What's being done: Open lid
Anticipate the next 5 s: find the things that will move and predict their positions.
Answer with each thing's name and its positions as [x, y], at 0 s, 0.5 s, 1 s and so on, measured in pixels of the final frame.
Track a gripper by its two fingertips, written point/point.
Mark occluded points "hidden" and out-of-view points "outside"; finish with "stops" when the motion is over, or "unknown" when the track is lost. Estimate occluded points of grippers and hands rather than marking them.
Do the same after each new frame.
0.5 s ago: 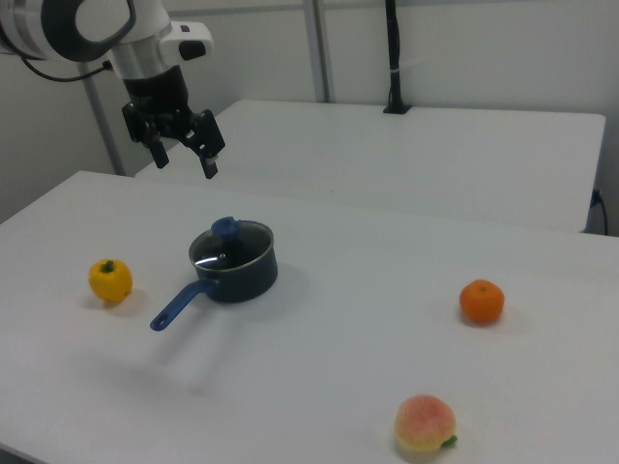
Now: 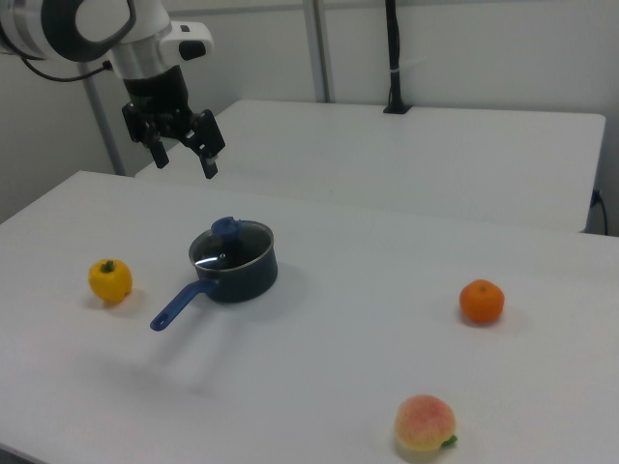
glass lid with blue knob: [231, 245] [231, 245] [231, 245] [231, 245] [231, 245] [231, 245] [232, 245] [234, 245] [234, 239] [232, 223] [218, 243]
gripper: [212, 175]/[167, 166] [201, 181]/[157, 172] [201, 194]/[157, 186] [207, 197]/[167, 188] [228, 212]/[194, 202] [239, 224]/[207, 215] [245, 229]/[215, 222] [243, 232]/[222, 228] [243, 231]/[221, 227] [240, 210]/[217, 205] [234, 198]/[209, 196]

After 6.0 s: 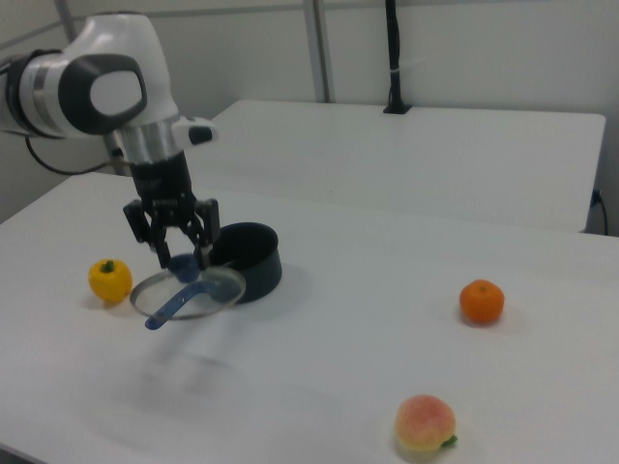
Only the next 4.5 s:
glass lid with blue knob: [188, 291] [198, 331] [209, 371] stops
gripper: [205, 267]/[171, 266] [211, 323]/[178, 320] [225, 352]/[193, 349] [222, 355]/[193, 350] [221, 355]/[191, 349] [227, 342]/[185, 334] [226, 254]/[183, 246] [181, 184]/[141, 168] [183, 186]/[144, 172] [209, 183]/[164, 178]

